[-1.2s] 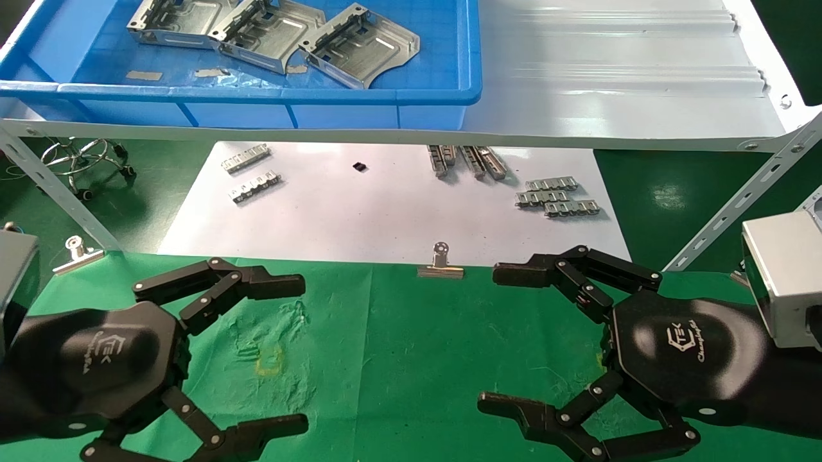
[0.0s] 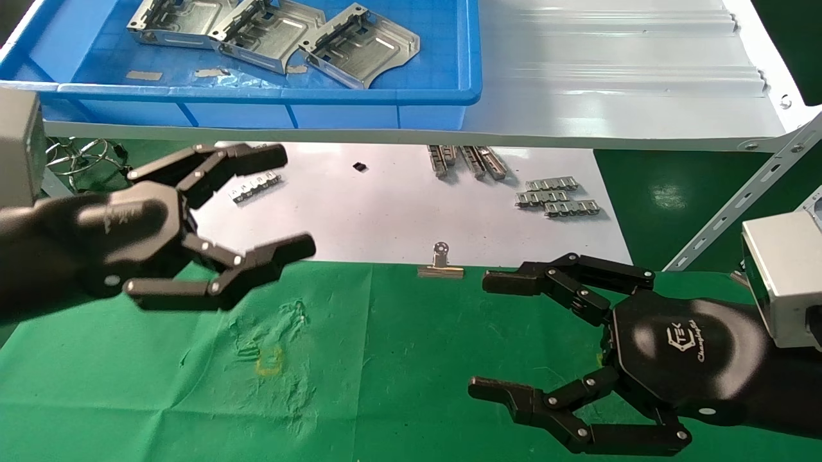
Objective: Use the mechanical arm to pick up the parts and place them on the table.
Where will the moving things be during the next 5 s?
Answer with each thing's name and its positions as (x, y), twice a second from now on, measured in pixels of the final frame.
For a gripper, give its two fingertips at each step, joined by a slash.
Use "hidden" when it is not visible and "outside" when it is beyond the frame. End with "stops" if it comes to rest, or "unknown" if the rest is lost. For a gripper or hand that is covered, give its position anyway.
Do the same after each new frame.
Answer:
silver metal bracket plate: (182, 17) (182, 17) (182, 17) (182, 17) (182, 17) (182, 17) (180, 16) (177, 14) hidden (241, 18) (270, 131)
robot's left gripper: (291, 250)/(270, 175) (253, 54)/(213, 18) (208, 22)/outside (186, 25)/outside (173, 22)/outside (165, 19)/(123, 1) (158, 19)/(139, 11) (144, 0)/outside outside outside (228, 95)/(224, 84)
robot's right gripper: (440, 397)/(450, 290) (430, 371)/(437, 307) (427, 346)/(429, 328) stops

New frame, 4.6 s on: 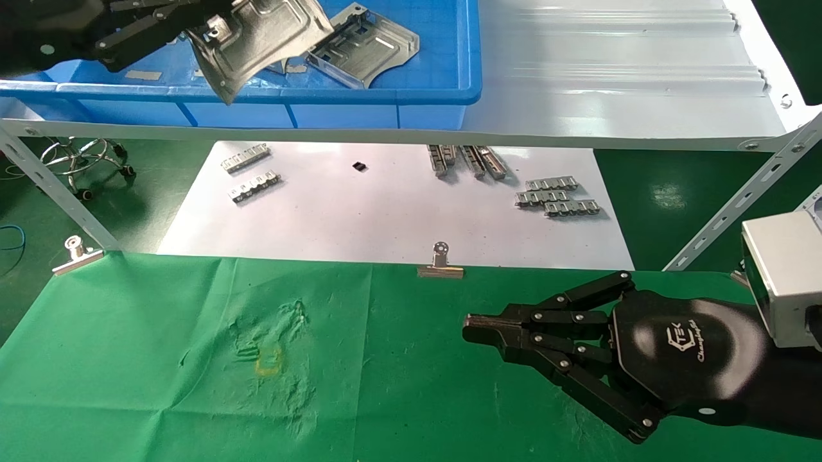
silver metal bracket plate: (258, 35) (274, 155) (274, 361) (269, 367) (265, 372) stops
robot's left gripper: (208, 1)/outside (232, 126)/(229, 114) (249, 311)/(250, 299) (244, 355)/(246, 346) (250, 355)/(252, 346) (252, 354)/(253, 345) (256, 352)/(259, 332) (274, 366)/(276, 316) (285, 373)/(285, 302) (289, 380)/(287, 297) (284, 402)/(285, 303)
robot's right gripper: (427, 340)/(428, 334) (427, 340)/(428, 334) (427, 340)/(428, 334) (427, 340)/(428, 334) (427, 340)/(428, 334) (427, 340)/(428, 334) (427, 340)/(428, 334) (427, 340)/(428, 334) (427, 351)/(430, 324) (431, 377)/(439, 303) (442, 401)/(452, 288)

